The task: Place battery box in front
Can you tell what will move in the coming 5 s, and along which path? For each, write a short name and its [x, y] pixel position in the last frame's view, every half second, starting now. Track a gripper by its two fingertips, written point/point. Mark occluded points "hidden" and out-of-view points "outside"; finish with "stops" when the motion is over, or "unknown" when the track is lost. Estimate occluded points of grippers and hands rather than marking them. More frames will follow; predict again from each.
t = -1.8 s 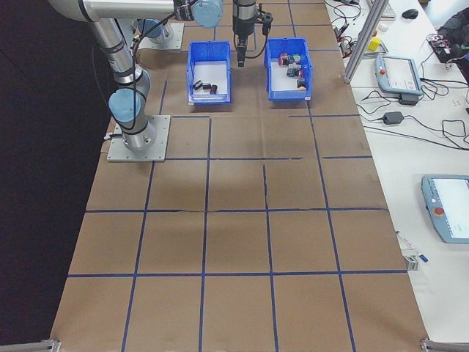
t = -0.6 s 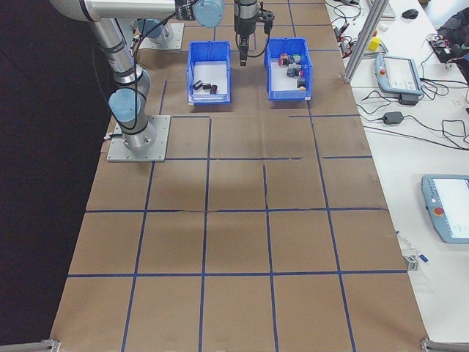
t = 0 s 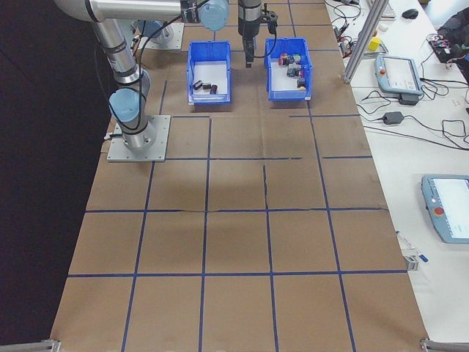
blue bin with black batteries: [210, 73] [210, 73] [210, 73] [210, 73] [210, 73] [210, 73] [210, 73] [210, 73] [211, 71] [214, 67] [229, 49]
blue bin with colored push buttons: [288, 69] [288, 69] [288, 69] [288, 69] [288, 69] [288, 69] [290, 69] [292, 68] [299, 73] [306, 80] [302, 101]
robot's left gripper: outside outside outside/[223, 5] [198, 22]/[216, 25] [192, 44]/[209, 45] [184, 51]/[202, 53] [181, 55]/[199, 57] [185, 61]/[198, 63] [192, 67]/[192, 67] [197, 61]/[197, 61] [210, 42]/[210, 42]
robot's right gripper: [247, 53]/[248, 68] [253, 57]/[262, 71] [265, 53]/[282, 62] [270, 45]/[290, 48] [265, 44]/[284, 44] [265, 55]/[282, 53] [271, 67]/[278, 66] [273, 63]/[275, 63] [275, 60]/[276, 60] [285, 72]/[287, 72] [280, 92]/[281, 92]

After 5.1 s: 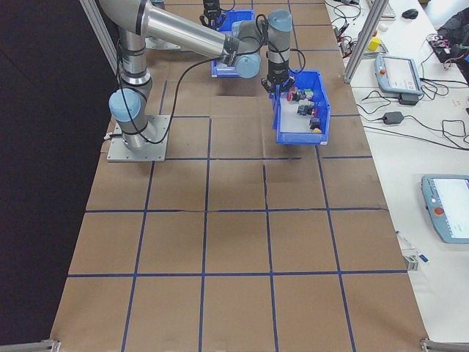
blue bin with black batteries: [233, 44] [257, 44] [280, 45] [287, 57] [294, 68] [297, 73] stops
blue bin with colored push buttons: [300, 107] [283, 115] [267, 122] [263, 122] [260, 123] [253, 119] [244, 113] [236, 106] [232, 93] [230, 80] [229, 80]
robot's left gripper: [215, 37]/[215, 37] [235, 31]/[235, 31] [263, 37]/[263, 37] [280, 54]/[281, 54] [275, 62]/[283, 62] [268, 57]/[286, 56] [261, 35]/[280, 36] [248, 5]/[264, 11] outside outside outside
robot's right gripper: [277, 98]/[278, 98] [259, 112]/[260, 112] [242, 115]/[243, 115] [236, 116]/[238, 116] [234, 116]/[236, 116] [229, 113]/[231, 113] [221, 110]/[223, 110] [213, 99]/[215, 99] [209, 83]/[211, 83] [210, 74]/[212, 74] [211, 70]/[213, 70]

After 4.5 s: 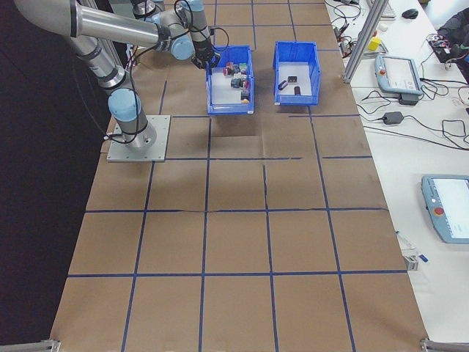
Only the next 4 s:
robot's right gripper: [210, 75]/[211, 75] [211, 71]/[213, 70] [206, 71]/[217, 70] [201, 70]/[219, 69] [198, 63]/[217, 62] [205, 53]/[224, 55] [227, 56]/[243, 62] [241, 52]/[247, 65] [250, 51]/[250, 65]

